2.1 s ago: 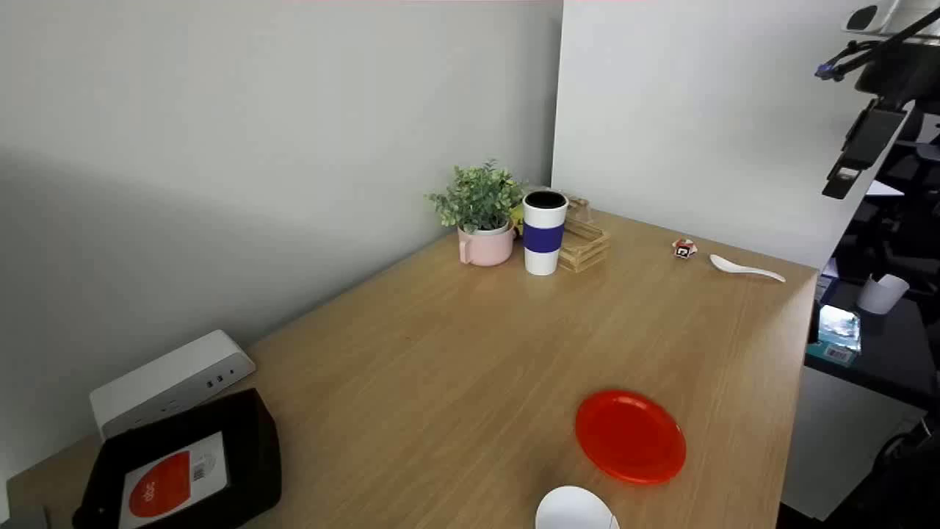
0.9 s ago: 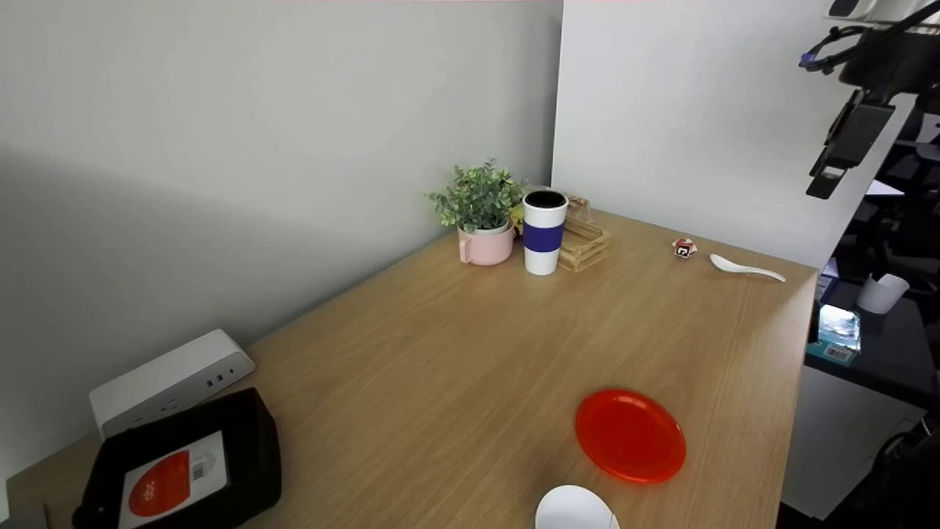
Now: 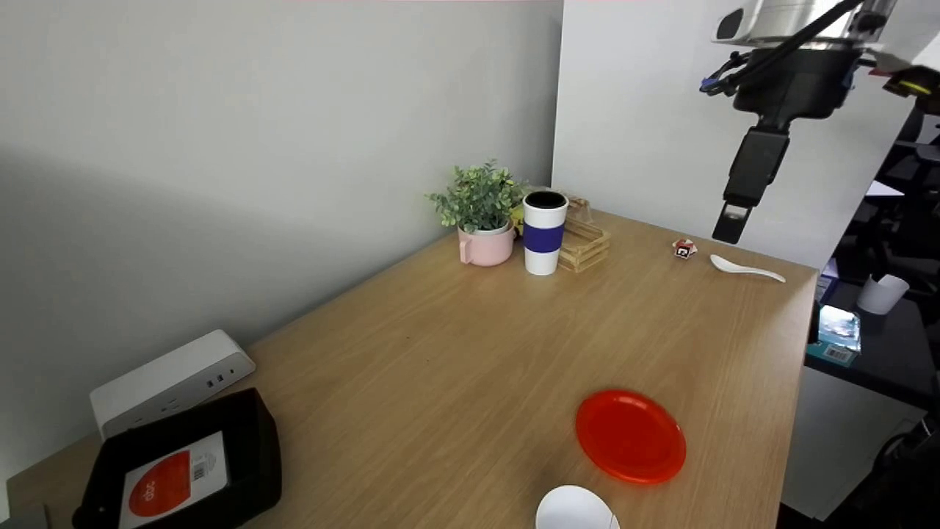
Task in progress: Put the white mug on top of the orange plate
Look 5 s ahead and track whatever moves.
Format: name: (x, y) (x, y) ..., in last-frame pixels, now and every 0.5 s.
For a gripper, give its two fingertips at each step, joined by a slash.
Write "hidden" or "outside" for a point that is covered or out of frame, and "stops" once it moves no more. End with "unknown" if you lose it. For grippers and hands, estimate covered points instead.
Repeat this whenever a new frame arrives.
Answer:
gripper: (734, 216)/(726, 237) (716, 230)/(705, 254) (713, 251)/(701, 281) (677, 293)/(662, 335) (639, 334)/(626, 390) (630, 339)/(617, 395) (616, 361)/(604, 419) (585, 410)/(571, 479) (560, 436)/(539, 511) (567, 458)/outside (576, 475)/outside

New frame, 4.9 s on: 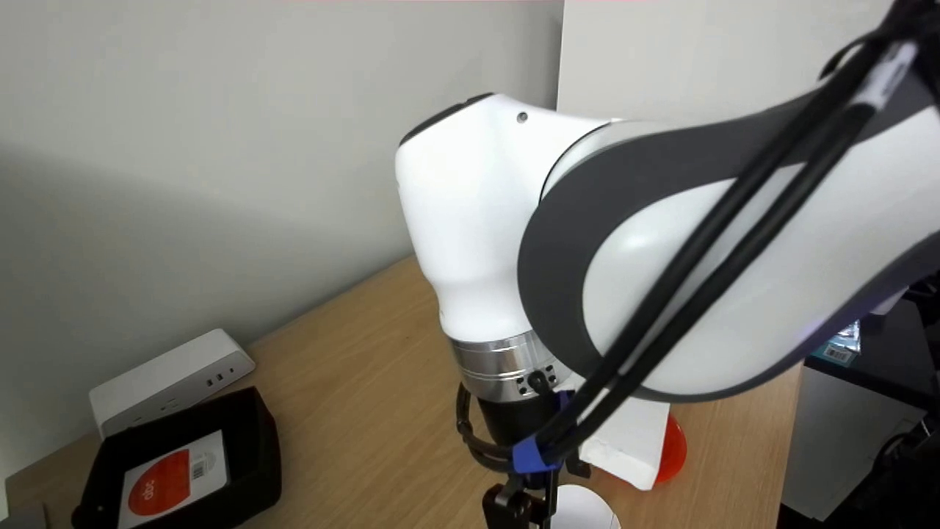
gripper: (576, 475)/outside (576, 475)/outside (576, 480)/outside (572, 494)/outside (552, 499)/outside (540, 524)/outside outside outside outside outside outside

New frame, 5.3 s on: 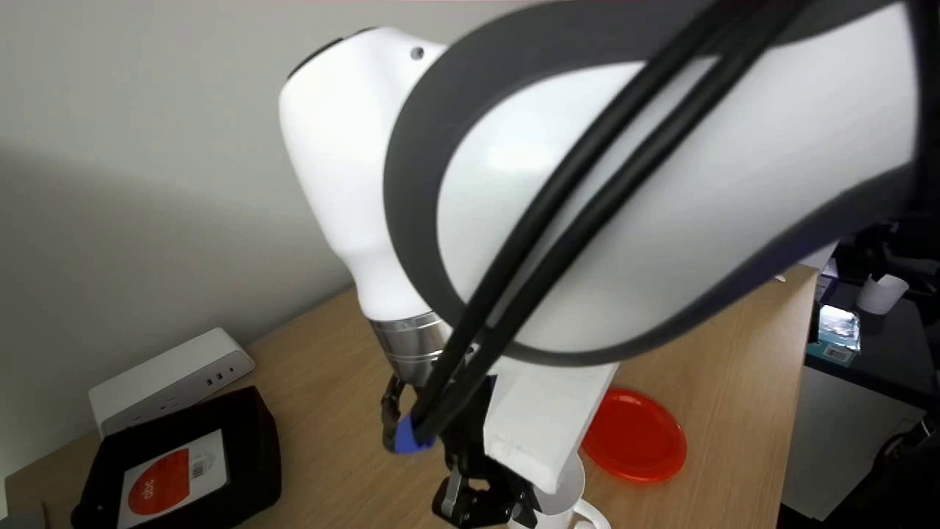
white mug: (546, 501) (563, 462) (568, 486) (566, 514) (577, 490) (589, 469) (596, 466) (598, 463) (594, 450) (599, 434) (608, 426)
gripper: (526, 517)/(525, 518) (546, 468)/(545, 469) (552, 507)/(551, 508) outside (558, 495)/(557, 496) (570, 478)/(569, 479) (580, 472)/(579, 473) (581, 473)/(580, 474) (576, 457)/(575, 458) (577, 436)/(576, 436) (592, 429)/(591, 430)

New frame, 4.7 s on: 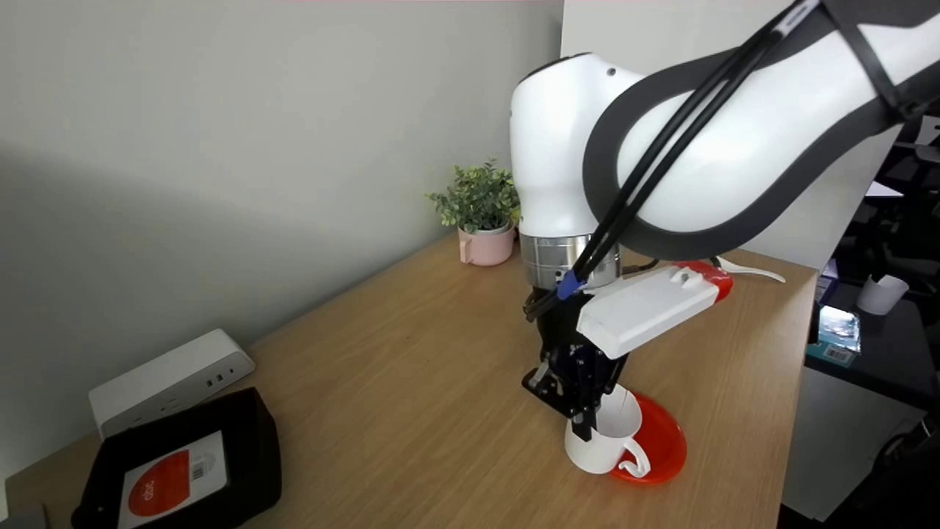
white mug: (604, 429) (613, 423) (622, 423) (644, 431) (665, 431) (671, 416) (661, 402) (641, 397) (627, 397) (629, 410) (630, 423)
gripper: (584, 432)/(583, 433) (596, 423)/(595, 423) (603, 412)/(602, 413) (623, 424)/(622, 425) (648, 421)/(646, 421) (652, 406)/(651, 406) (644, 391)/(642, 391) (625, 385)/(624, 385) (608, 390)/(606, 390) (606, 413)/(605, 413) (608, 416)/(607, 416)

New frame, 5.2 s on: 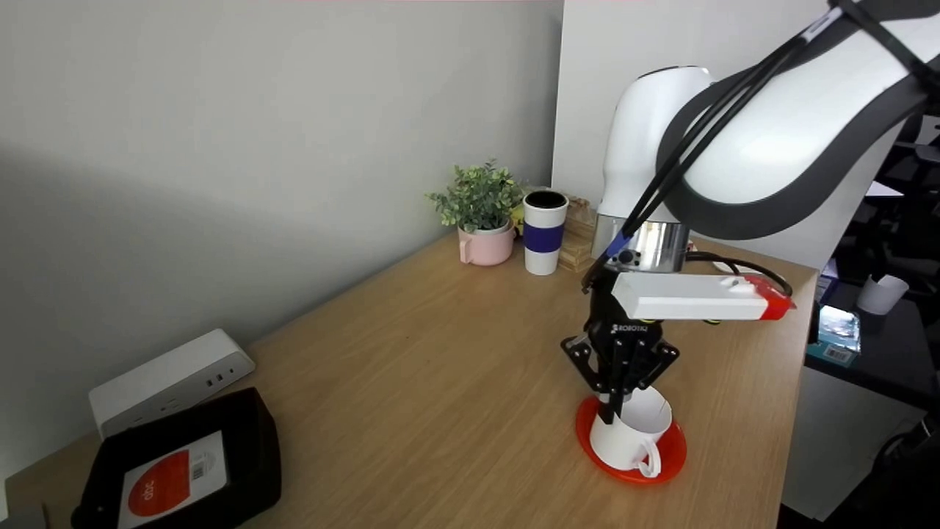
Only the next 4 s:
gripper: (609, 418)/(608, 418) (612, 417)/(611, 417) (614, 412)/(612, 412) (625, 403)/(602, 402) (644, 406)/(583, 405) (664, 400)/(587, 398) stops

